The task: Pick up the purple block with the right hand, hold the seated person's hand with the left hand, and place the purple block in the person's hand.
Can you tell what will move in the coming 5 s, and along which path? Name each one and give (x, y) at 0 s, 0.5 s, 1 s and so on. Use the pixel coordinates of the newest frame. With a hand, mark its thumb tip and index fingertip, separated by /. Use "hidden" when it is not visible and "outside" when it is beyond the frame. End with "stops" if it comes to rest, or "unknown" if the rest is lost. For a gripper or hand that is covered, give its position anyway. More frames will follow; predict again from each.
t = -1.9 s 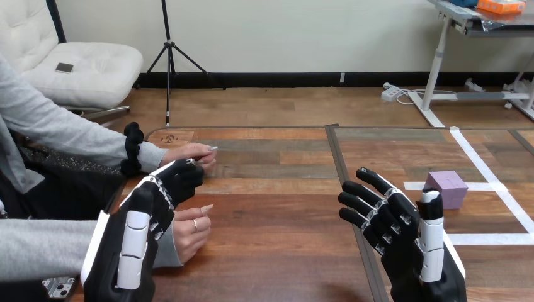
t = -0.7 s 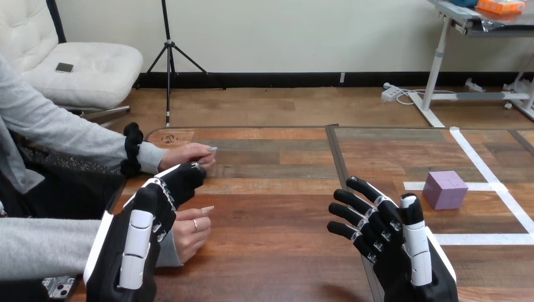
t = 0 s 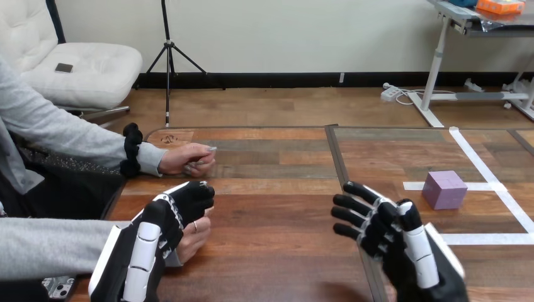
purple block: (444, 189) (444, 189) (444, 189) (444, 189) (444, 189) (444, 189) (444, 189) (444, 189) (444, 189) (442, 189) (423, 186)
left robot hand: (159, 203)/(209, 185) (158, 204)/(209, 186) (157, 204)/(208, 186) (157, 204)/(208, 184) (158, 204)/(206, 184) (157, 204)/(204, 183) (157, 205)/(202, 184) (156, 207)/(201, 186) (154, 206)/(200, 184) (149, 207)/(194, 185) (143, 209)/(189, 186)
right robot hand: (405, 202)/(345, 186) (401, 188)/(365, 168) (398, 173)/(384, 150) (398, 159)/(401, 132) (403, 147)/(419, 122) (403, 149)/(429, 125) (406, 154)/(443, 131) (412, 159)/(458, 136) (414, 167)/(465, 137) (400, 188)/(446, 153) (389, 199)/(430, 163)
person's left hand: (215, 148)/(208, 163) (215, 148)/(207, 163) (214, 148)/(207, 163) (214, 149)/(206, 163) (213, 149)/(206, 162) (210, 145)/(205, 161) (204, 150)/(199, 159) (202, 148)/(197, 158) (202, 148)/(197, 158) (204, 151)/(196, 160) (206, 152)/(198, 160)

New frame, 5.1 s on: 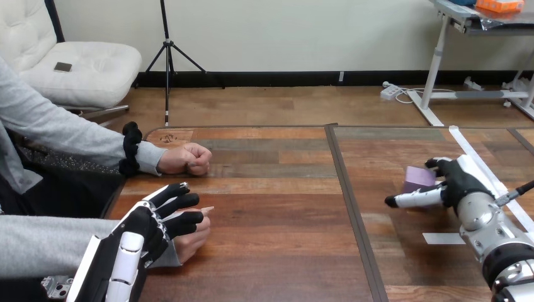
purple block: (419, 185) (412, 185) (398, 188) (391, 187) stops
right robot hand: (387, 201)/(426, 164) (388, 205)/(424, 167) (388, 212)/(414, 176) (388, 212)/(408, 185) (389, 211)/(406, 189) (388, 210)/(406, 190) (387, 211)/(407, 186) (384, 206)/(412, 179) (381, 200)/(420, 170) (379, 198)/(423, 164) (378, 198)/(423, 162)

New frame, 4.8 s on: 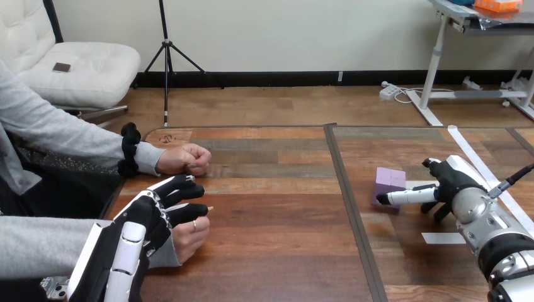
purple block: (389, 187) (389, 187) (389, 187) (389, 187) (386, 188) (383, 190) (383, 190) (380, 194) (377, 202) stops
left robot hand: (145, 199)/(194, 179) (146, 199)/(196, 179) (148, 199)/(197, 179) (147, 199)/(196, 179) (147, 199)/(196, 180) (148, 199)/(199, 181) (149, 200)/(200, 184) (150, 200)/(202, 186) stops
right robot hand: (378, 198)/(423, 163) (378, 199)/(423, 162) (367, 199)/(407, 160) (358, 199)/(394, 159) (353, 198)/(389, 158) (351, 199)/(386, 159) (351, 204)/(381, 160) (352, 207)/(374, 166) (353, 209)/(368, 177) (354, 209)/(368, 182) (354, 209)/(368, 181)

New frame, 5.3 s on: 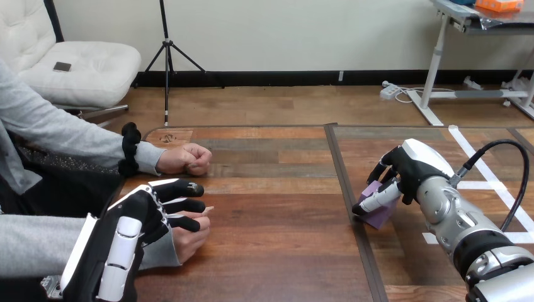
purple block: (377, 204) (371, 198) (367, 164) (381, 152) (397, 156) (411, 169) (419, 171) (416, 169) (410, 170) stops
left robot hand: (142, 194)/(203, 190) (142, 192)/(202, 192) (128, 191)/(182, 186) (130, 193)/(167, 181) (148, 208)/(157, 170) (173, 227)/(151, 155) (183, 236)/(148, 148) (184, 235)/(152, 144) (186, 241)/(163, 150) (181, 256)/(167, 174) (169, 274)/(164, 203)
right robot hand: (354, 209)/(368, 181) (350, 202)/(365, 174) (348, 167)/(367, 139) (364, 153)/(384, 127) (382, 157)/(404, 131) (396, 169)/(419, 144) (405, 170)/(429, 145) (402, 168)/(426, 142) (397, 170)/(420, 144) stops

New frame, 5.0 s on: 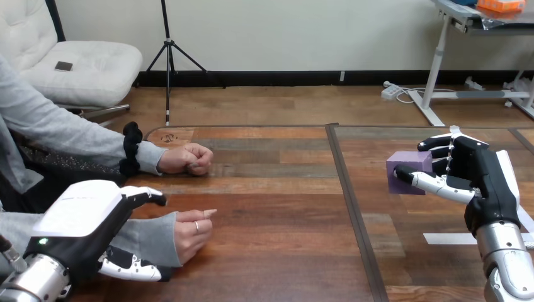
left robot hand: (169, 274)/(164, 203) (164, 281)/(164, 209) (156, 284)/(159, 214) (150, 280)/(152, 214) (143, 276)/(145, 213) (137, 272)/(139, 212) (139, 267)/(137, 211) (142, 262)/(136, 211) (145, 258)/(137, 210) (149, 255)/(140, 209) (150, 258)/(143, 209)
person's right hand: (216, 210)/(210, 223) (220, 215)/(213, 227) (224, 218)/(216, 229) (224, 218)/(217, 230) (225, 218)/(217, 230) (226, 219)/(218, 230) (229, 221)/(220, 232) stops

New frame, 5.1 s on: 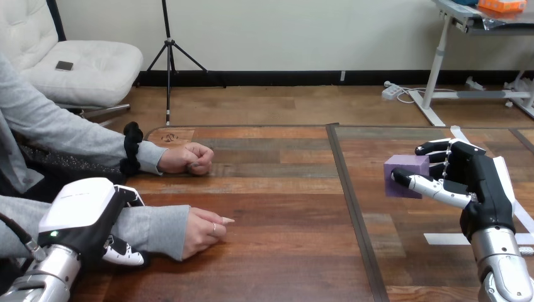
purple block: (406, 176) (406, 176) (406, 176) (406, 176) (406, 176) (406, 176) (407, 176) (407, 173) (403, 173) (397, 176) (391, 178)
left robot hand: (149, 259)/(143, 209) (149, 264)/(147, 209) (149, 265)/(153, 206) (150, 264)/(154, 206) (152, 263)/(153, 209) (157, 260)/(153, 212) (160, 258)/(154, 214) (162, 258)/(154, 214) (163, 256)/(154, 212) (164, 252)/(154, 207) (166, 248)/(154, 202)
right robot hand: (393, 175)/(416, 150) (393, 175)/(416, 150) (393, 175)/(416, 151) (393, 175)/(416, 151) (393, 175)/(416, 151) (393, 175)/(416, 151) (393, 174)/(417, 150) (394, 172)/(417, 148) (390, 172)/(414, 148) (384, 175)/(408, 151) (378, 177)/(402, 153)
person's right hand: (233, 220)/(224, 230) (233, 219)/(224, 229) (233, 219)/(224, 229) (233, 219)/(224, 229) (233, 220)/(224, 230) (235, 223)/(225, 233) (235, 224)/(226, 235) (234, 222)/(225, 233) (231, 210)/(231, 231) (227, 193)/(242, 230) (224, 175)/(253, 229)

